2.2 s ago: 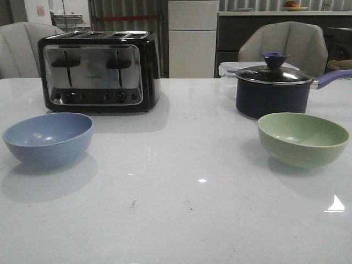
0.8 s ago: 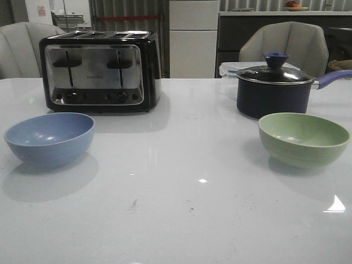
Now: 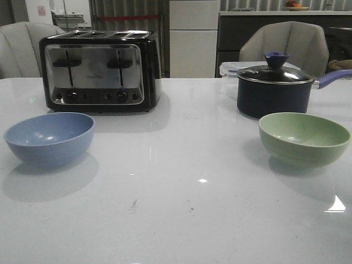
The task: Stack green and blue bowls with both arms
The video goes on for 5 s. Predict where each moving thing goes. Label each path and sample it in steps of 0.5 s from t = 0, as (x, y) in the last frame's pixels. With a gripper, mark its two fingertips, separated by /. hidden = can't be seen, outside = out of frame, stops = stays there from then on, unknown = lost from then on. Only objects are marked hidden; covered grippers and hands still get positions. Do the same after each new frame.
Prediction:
green bowl: (304, 140) (304, 140) (304, 140) (294, 135) (251, 116) (183, 164) (166, 175) stops
right gripper: outside outside (334, 127)/(351, 127) (311, 136)/(339, 135) (276, 114)/(293, 112) (213, 156)/(230, 152) (195, 158)/(218, 154) (226, 101)/(252, 96) (320, 94)/(337, 111) (342, 95)/(351, 114) (345, 95)/(351, 113)

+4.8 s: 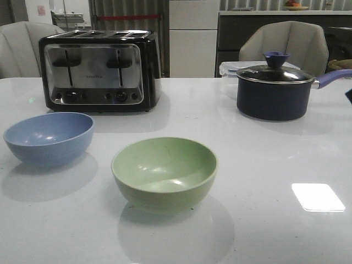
green bowl: (164, 175) (164, 175) (164, 175) (164, 175) (164, 175) (166, 175) (171, 175) (175, 179) stops
blue bowl: (49, 139) (49, 139) (46, 139) (90, 122) (134, 106) (163, 117) (169, 156) (174, 159) stops
left gripper: outside (29, 138)/(0, 142) (23, 144)/(6, 148) (66, 124)/(50, 127) (110, 105)/(93, 106) (138, 114)/(122, 113) (144, 145)/(125, 143) (146, 119)/(117, 116) (85, 18)/(56, 20) outside outside

